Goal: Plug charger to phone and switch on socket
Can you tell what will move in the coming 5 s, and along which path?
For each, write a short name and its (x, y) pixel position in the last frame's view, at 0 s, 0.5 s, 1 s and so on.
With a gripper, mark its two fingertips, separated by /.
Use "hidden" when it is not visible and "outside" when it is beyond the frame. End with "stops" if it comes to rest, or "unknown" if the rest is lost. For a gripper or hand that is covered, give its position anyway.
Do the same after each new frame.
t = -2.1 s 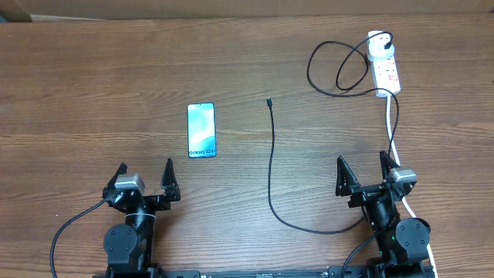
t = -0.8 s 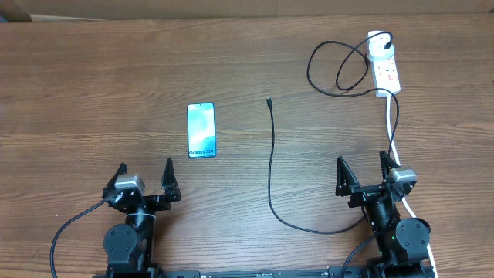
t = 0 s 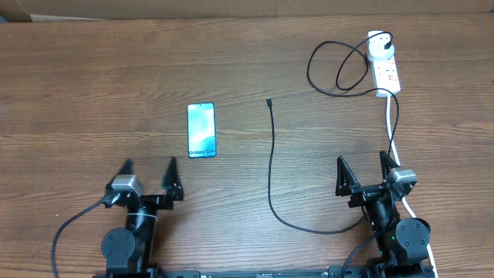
robot's left gripper: (135, 160)/(174, 159) (163, 155)/(190, 167) (146, 156)/(188, 171) (143, 154)/(187, 169) (148, 162)/(190, 174) (150, 173)/(191, 183) (151, 173)/(191, 184) (149, 173)/(190, 182) (149, 172)/(190, 181) (148, 170)/(188, 178) (150, 167)/(189, 175)

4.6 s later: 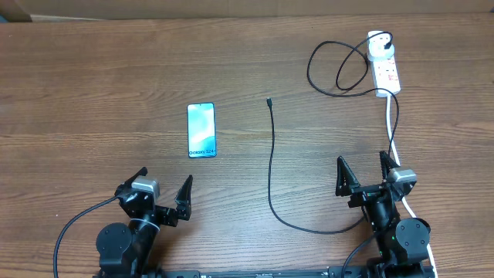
robot's left gripper: (148, 169)/(188, 177) (150, 167)/(189, 175) (145, 161)/(186, 169) (153, 166)/(192, 175) (147, 155)/(187, 164) (125, 143)/(172, 157) (152, 126)/(191, 130) (165, 141)/(199, 132) (166, 151)/(198, 136) (175, 145)/(202, 133) (178, 141)/(205, 129)

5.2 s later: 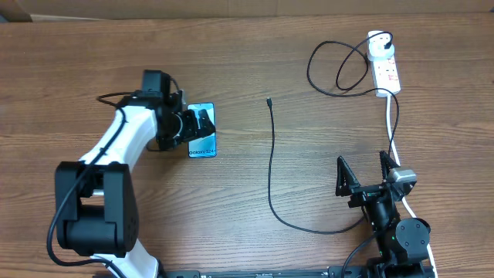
robot's left gripper: (183, 140)/(213, 130) (177, 139)/(211, 131) (183, 136)/(211, 128) (179, 137)/(209, 130) (188, 141)/(221, 136) (186, 137)/(217, 135) (190, 137)/(213, 135) (196, 138)/(218, 134) (199, 142)/(219, 134) stops

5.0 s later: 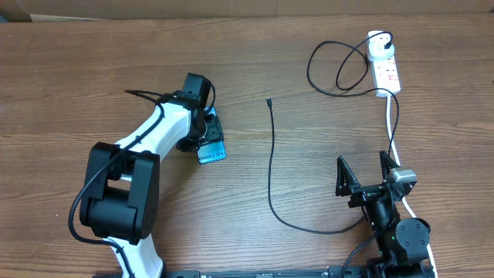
blue-screen smartphone: (208, 135) (209, 135) (210, 135) (210, 136) (210, 137) (214, 139) (217, 140) (218, 140) (224, 140) (230, 140) (240, 134)
robot's left gripper: (197, 144)/(218, 137) (191, 143)/(224, 135) (195, 141)/(224, 135) (196, 141)/(222, 138) (198, 141)/(221, 138) (205, 145)/(227, 141) (207, 145)/(229, 141) (209, 146)/(230, 142) (212, 146)/(233, 140) (221, 147)/(240, 139) (233, 143)/(246, 129)

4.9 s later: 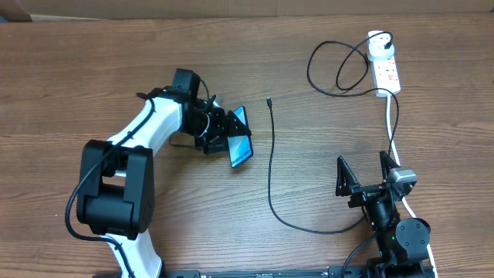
blue-screen smartphone: (239, 137) (244, 125) (244, 117) (240, 114) (236, 112) stops
robot's left gripper: (232, 145)/(247, 133) (240, 135)/(247, 115) (238, 126)/(240, 103) (236, 123)/(236, 100) stops
robot's right gripper: (341, 159)/(378, 154) (341, 159)/(378, 154) (341, 159)/(378, 154) (341, 159)/(378, 154) (341, 159)/(378, 154) (341, 159)/(378, 154) (341, 159)/(378, 154) (341, 159)/(378, 154) (345, 158)/(375, 146) (359, 164)/(392, 142) (328, 131)/(362, 117)

